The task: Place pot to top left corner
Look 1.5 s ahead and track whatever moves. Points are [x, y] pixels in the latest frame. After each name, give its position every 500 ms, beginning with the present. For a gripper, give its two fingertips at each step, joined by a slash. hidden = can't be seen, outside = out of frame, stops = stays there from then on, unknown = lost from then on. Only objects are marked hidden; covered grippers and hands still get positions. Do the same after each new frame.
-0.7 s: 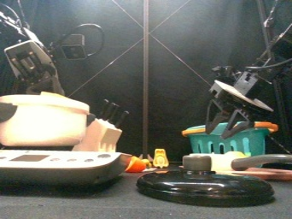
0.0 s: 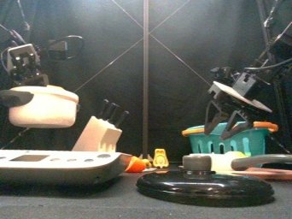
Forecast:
white pot with gray handles: [42, 107] [54, 122] [58, 125] [60, 140]
left gripper: [35, 102]/[42, 102] [45, 117]/[51, 116] [44, 120]/[50, 119] [45, 135]/[50, 134]

